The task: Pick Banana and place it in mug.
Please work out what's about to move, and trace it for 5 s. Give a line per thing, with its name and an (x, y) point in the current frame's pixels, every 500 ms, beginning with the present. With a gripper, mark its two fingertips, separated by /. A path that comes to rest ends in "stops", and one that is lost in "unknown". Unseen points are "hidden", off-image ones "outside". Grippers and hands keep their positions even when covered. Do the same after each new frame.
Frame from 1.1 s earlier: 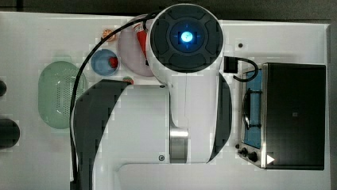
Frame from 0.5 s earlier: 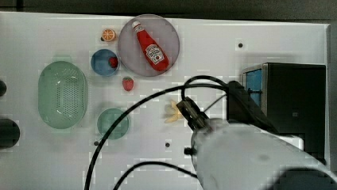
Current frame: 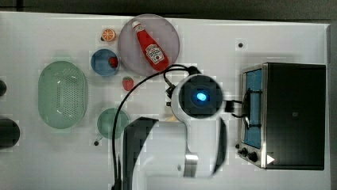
yellow peeled banana: (175, 112) hidden hidden hidden hidden hidden (151, 104) (110, 121) (114, 118) (119, 123) hidden
gripper: (195, 121)/(176, 100) (184, 126)/(167, 111) (183, 125)/(166, 114) (179, 118)/(171, 112) (186, 122)/(178, 117) (185, 111)/(173, 103) (142, 118)/(129, 110) (99, 133)/(90, 126) (109, 129)/(101, 121) (117, 133)/(102, 117) (116, 134)/(99, 116)

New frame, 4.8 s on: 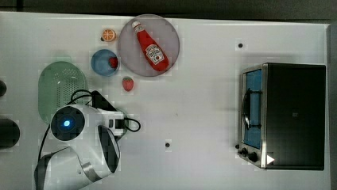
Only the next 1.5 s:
gripper: (113, 131)/(97, 114) (125, 125)/(106, 103) (189, 122)/(170, 88) (221, 137)/(201, 104)

